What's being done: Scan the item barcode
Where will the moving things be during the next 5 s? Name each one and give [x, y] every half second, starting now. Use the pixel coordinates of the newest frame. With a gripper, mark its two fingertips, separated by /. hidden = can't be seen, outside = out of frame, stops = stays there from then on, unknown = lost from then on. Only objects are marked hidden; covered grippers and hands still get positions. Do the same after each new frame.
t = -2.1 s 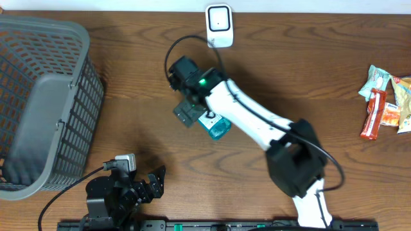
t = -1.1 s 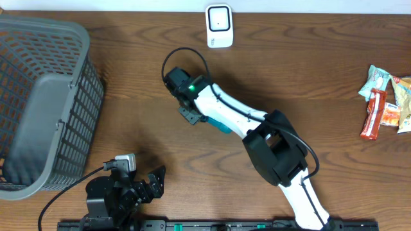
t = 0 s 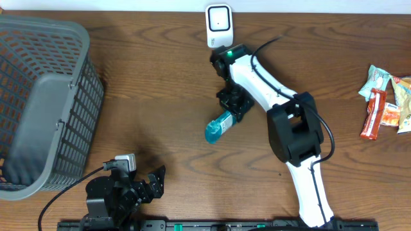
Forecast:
teal mouthwash bottle: [224, 123] [228, 119] [233, 110] [232, 91] [221, 55] [210, 32] [216, 22] [232, 40] [331, 58] [356, 88] [350, 92]
robot's right gripper: [233, 116]/[238, 120] [243, 124]/[244, 128] [246, 124]/[247, 129] [244, 93]/[246, 99] [236, 39]/[238, 46] [225, 12]/[226, 19] outside/[234, 4] [235, 12]/[242, 15] [343, 40]/[352, 42] [350, 76]/[373, 76] [351, 20]/[393, 24]

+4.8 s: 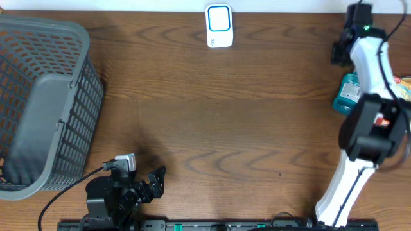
robot's left gripper: [136, 169]/[163, 168] [137, 169]/[163, 168] [137, 169]/[163, 168] [137, 169]/[163, 168] [137, 169]/[163, 168] [136, 169]/[163, 168] [137, 169]/[163, 168] [136, 169]/[163, 168] [136, 169]/[163, 168] [132, 156]/[160, 157] [119, 130]/[152, 136]
robot's right gripper: [346, 56]/[379, 57] [363, 9]/outside [395, 94]/outside [391, 183]/outside [366, 152]/outside [333, 122]/[375, 127] [317, 121]/[353, 126] [307, 128]/[340, 133] stops

